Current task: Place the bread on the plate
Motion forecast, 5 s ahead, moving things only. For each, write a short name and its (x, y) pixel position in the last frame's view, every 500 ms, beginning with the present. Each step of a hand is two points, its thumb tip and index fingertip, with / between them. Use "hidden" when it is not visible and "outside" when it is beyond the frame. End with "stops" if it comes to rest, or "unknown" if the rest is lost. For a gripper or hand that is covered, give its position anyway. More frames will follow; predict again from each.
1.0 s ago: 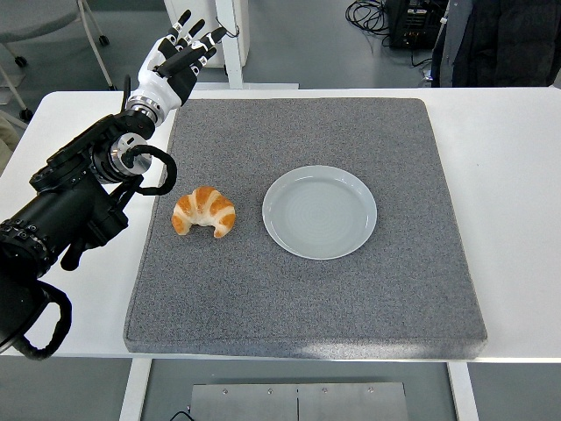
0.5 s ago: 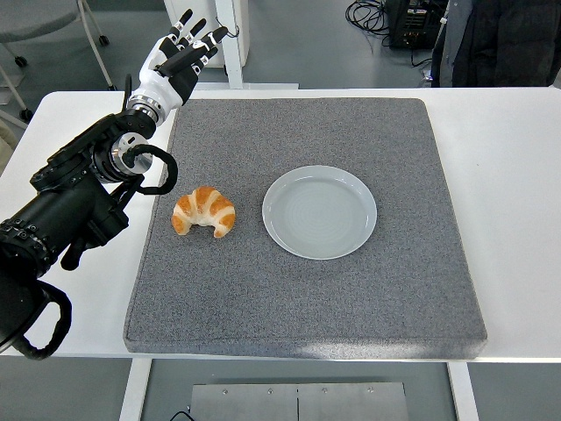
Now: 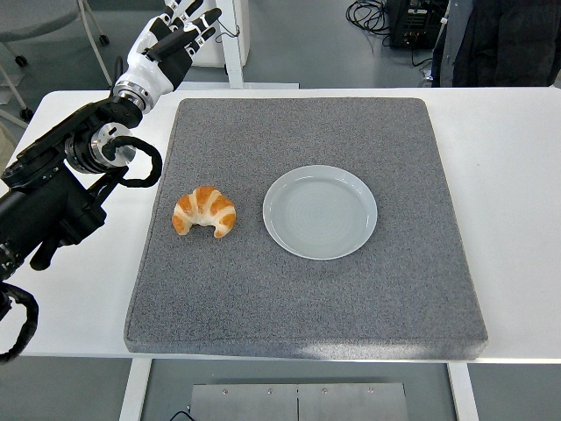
croissant: (204, 210) (204, 210) (204, 210) (204, 210) (204, 210) (204, 210) (204, 210) (204, 210) (209, 205) (213, 189) (220, 133)
black and white robot hand: (220, 11)/(185, 0) (219, 29)/(197, 0) (239, 106)/(232, 30) (231, 169)/(244, 83) (210, 216)/(246, 135) (200, 237)/(240, 164) (199, 237)/(236, 166) (207, 235)/(242, 165) (219, 225)/(240, 189) (223, 208)/(243, 181) (229, 152)/(253, 124)

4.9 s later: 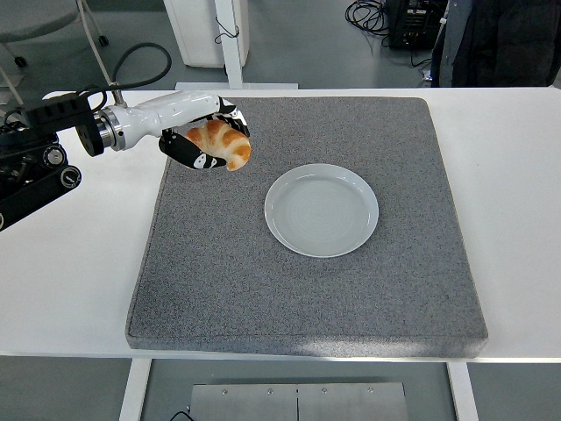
croissant: (217, 145) (232, 92) (292, 115) (344, 146) (352, 182) (316, 195) (314, 197) (320, 198) stops
black and white robot hand: (226, 163)/(249, 135) (242, 113)/(267, 83) (297, 136)/(327, 110) (346, 166)/(378, 144) (355, 200)/(385, 180) (320, 212)/(346, 192) (319, 215)/(344, 194) (340, 227)/(398, 174) (340, 170)/(390, 87) (312, 69)/(330, 10) (247, 0)/(230, 0)

